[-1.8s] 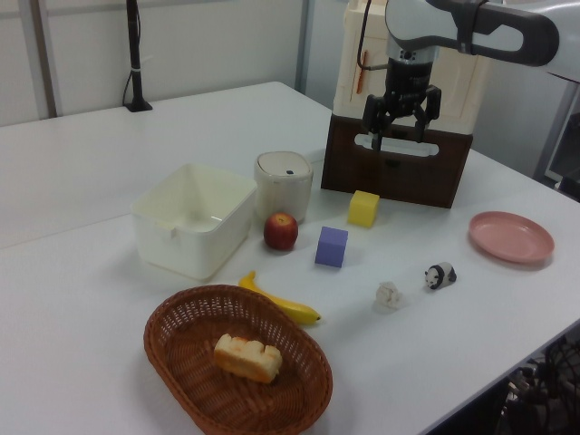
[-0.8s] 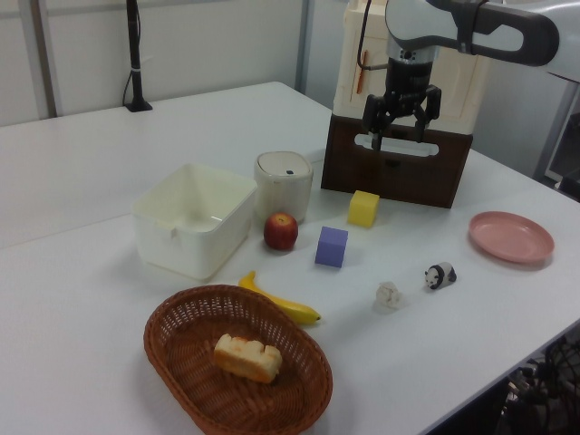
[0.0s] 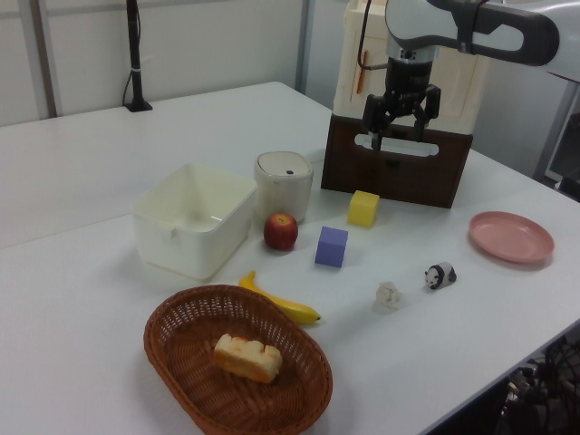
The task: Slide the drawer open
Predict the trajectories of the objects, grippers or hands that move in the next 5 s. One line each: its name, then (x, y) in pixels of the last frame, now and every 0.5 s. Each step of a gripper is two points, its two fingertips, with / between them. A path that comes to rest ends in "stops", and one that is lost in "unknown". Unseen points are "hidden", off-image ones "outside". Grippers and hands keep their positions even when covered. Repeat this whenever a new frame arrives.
gripper: (416, 140)/(378, 148) (412, 140)/(374, 149) (411, 138)/(374, 147) (411, 138)/(374, 147) (411, 133)/(389, 149) (411, 120)/(400, 140) (408, 119)/(397, 139) (409, 119)/(397, 139) (406, 121)/(392, 141) (397, 126)/(382, 148) (398, 128)/(383, 150)

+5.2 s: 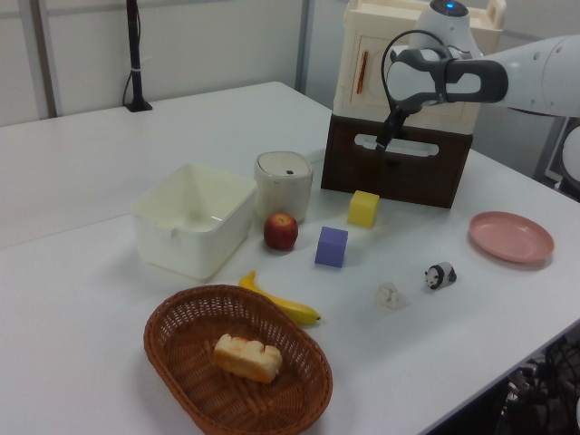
gripper: (397, 128)/(381, 149) (394, 132)/(379, 154) (396, 133)/(383, 156) (395, 136)/(383, 160) (393, 140)/(381, 163) (392, 143)/(380, 166) (390, 147)/(379, 171) (392, 147)/(380, 170) (392, 146)/(381, 169) (391, 150)/(383, 165) (390, 153)/(385, 163)

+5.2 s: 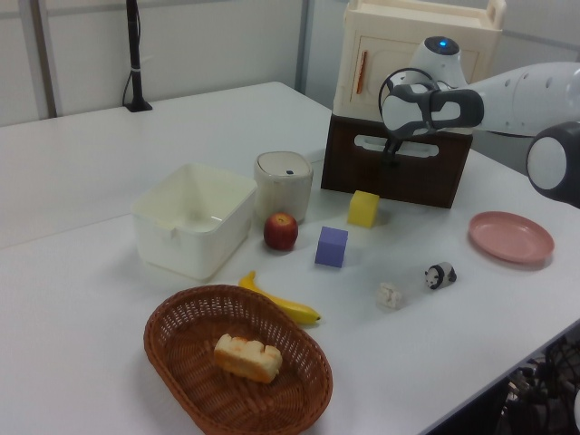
gripper: (390, 154)/(385, 163) (388, 157)/(386, 161) (388, 157)/(386, 161) (388, 156)/(387, 161) (388, 157)/(387, 161) (383, 159)/(382, 163) (382, 161)/(380, 165) (375, 162)/(374, 166) (374, 162)/(373, 167) (374, 164)/(373, 168) (373, 167)/(372, 170)

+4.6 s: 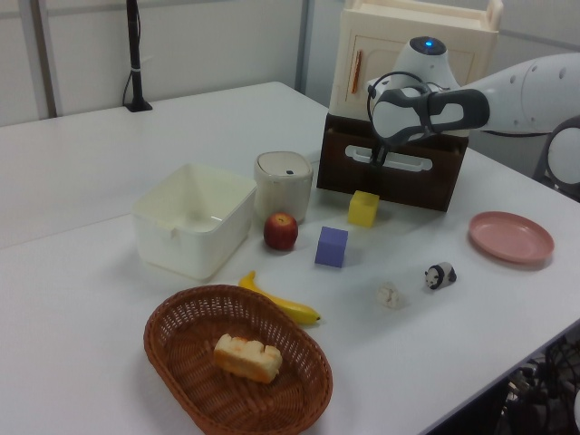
gripper: (373, 165)/(372, 168) (373, 168)/(372, 172) (372, 170)/(371, 174) (372, 173)/(371, 176) (370, 176)/(369, 179) (370, 176)/(369, 179) (367, 175)/(365, 183) (366, 172)/(363, 184) (372, 166)/(369, 179) (386, 158)/(380, 172) (399, 156)/(383, 175)

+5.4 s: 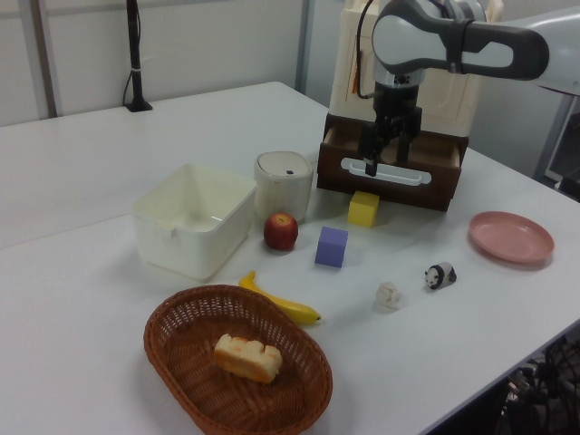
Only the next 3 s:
gripper: (402, 160)/(372, 174) (408, 154)/(370, 161) stops

